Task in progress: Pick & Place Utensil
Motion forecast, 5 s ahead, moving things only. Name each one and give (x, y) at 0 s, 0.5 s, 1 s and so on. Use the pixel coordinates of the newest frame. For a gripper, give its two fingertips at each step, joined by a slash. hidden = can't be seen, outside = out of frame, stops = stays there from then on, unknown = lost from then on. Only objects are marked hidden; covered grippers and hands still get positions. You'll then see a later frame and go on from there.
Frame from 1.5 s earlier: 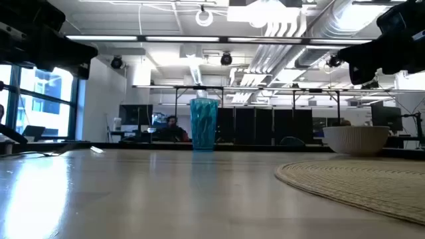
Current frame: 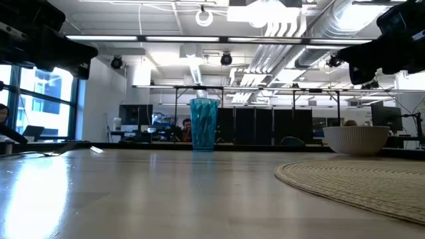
white ribbed bowl: (356, 140) (356, 140) (356, 140) (356, 140) (356, 140) (356, 140) (356, 140) (356, 140) (358, 140) (364, 137) (366, 124)
robot's right gripper: (339, 57)/(338, 58) (338, 56)/(337, 57) (330, 33)/(330, 34) (321, 68)/(321, 68) (327, 87)/(329, 87) (332, 114)/(340, 114) (334, 128)/(340, 127) (330, 132)/(336, 131) (343, 138)/(346, 137) (347, 137)/(347, 137) (339, 119)/(340, 119)

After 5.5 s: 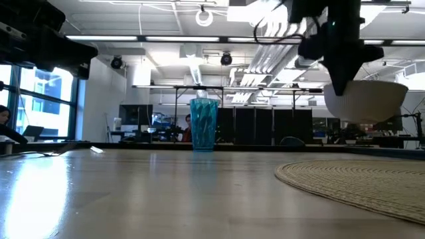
white ribbed bowl: (365, 102) (390, 106) (415, 110) (424, 122) (424, 130) stops
robot's right gripper: (342, 94)/(342, 94) (417, 94)/(417, 94) outside outside outside outside outside (292, 11)/(298, 23) (234, 22)/(243, 28) (210, 42)/(227, 47) (193, 81)/(214, 84)

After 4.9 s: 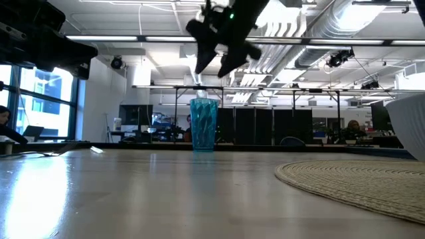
blue translucent cup: (204, 124) (204, 125) (205, 125) (205, 125) (205, 125) (204, 125) (202, 124) (200, 124) (200, 124) (193, 124) (185, 124)
robot's right gripper: (198, 75)/(219, 78) (190, 104)/(212, 107) (196, 110)/(217, 112) (199, 122)/(221, 123) (196, 135)/(220, 136) (197, 136)/(220, 135) (192, 131)/(214, 132) (192, 137)/(217, 137) (189, 134)/(212, 133) (184, 132)/(206, 132) (176, 127)/(198, 127)

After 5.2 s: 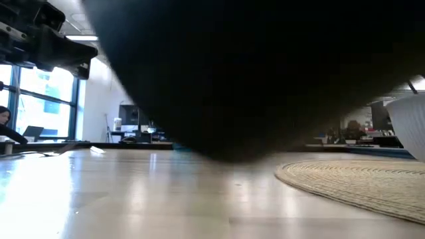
blue translucent cup: (183, 124) (182, 124) (181, 124) (181, 124) (181, 124) (181, 124) (181, 124) (181, 124) (181, 124) (185, 125) (199, 124)
robot's right gripper: (172, 123)/(193, 123) (173, 124)/(194, 124) (173, 124)/(195, 123) (177, 111)/(199, 108) (174, 91)/(192, 91) (176, 73)/(182, 77) (173, 94)/(177, 97) (178, 99)/(180, 100) (178, 102)/(180, 102) (180, 103)/(180, 103) (190, 100)/(190, 100)

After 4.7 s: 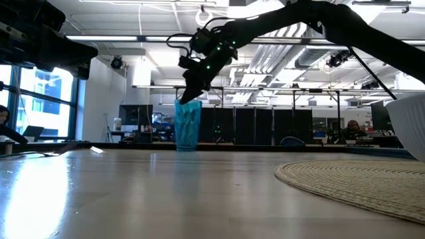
blue translucent cup: (187, 125) (206, 124) (225, 123) (236, 123) (235, 124) (235, 124) (235, 124) (235, 124) (235, 124) (232, 124) (228, 124)
robot's right gripper: (183, 103)/(183, 103) (195, 104)/(195, 104) (215, 102)/(215, 102) (231, 101)/(231, 101) (230, 103)/(232, 103) (237, 75)/(241, 76) (263, 92)/(268, 94) (244, 125)/(257, 127) (232, 135)/(246, 136) (228, 135)/(243, 135) (217, 133)/(233, 134)

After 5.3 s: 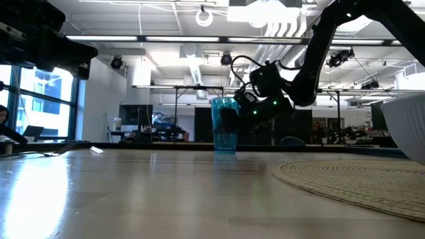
blue translucent cup: (225, 124) (233, 114) (282, 91) (314, 85) (331, 79) (336, 60) (323, 59) (313, 73) (311, 86) (310, 100) (309, 104)
robot's right gripper: (216, 132)/(230, 133) (224, 118)/(236, 119) (279, 95)/(283, 102) (317, 81)/(301, 97) (345, 89)/(312, 103) (343, 68)/(305, 84) (348, 70)/(305, 85) (308, 99)/(279, 106) (309, 112)/(278, 118) (326, 112)/(288, 122) (326, 117)/(289, 127)

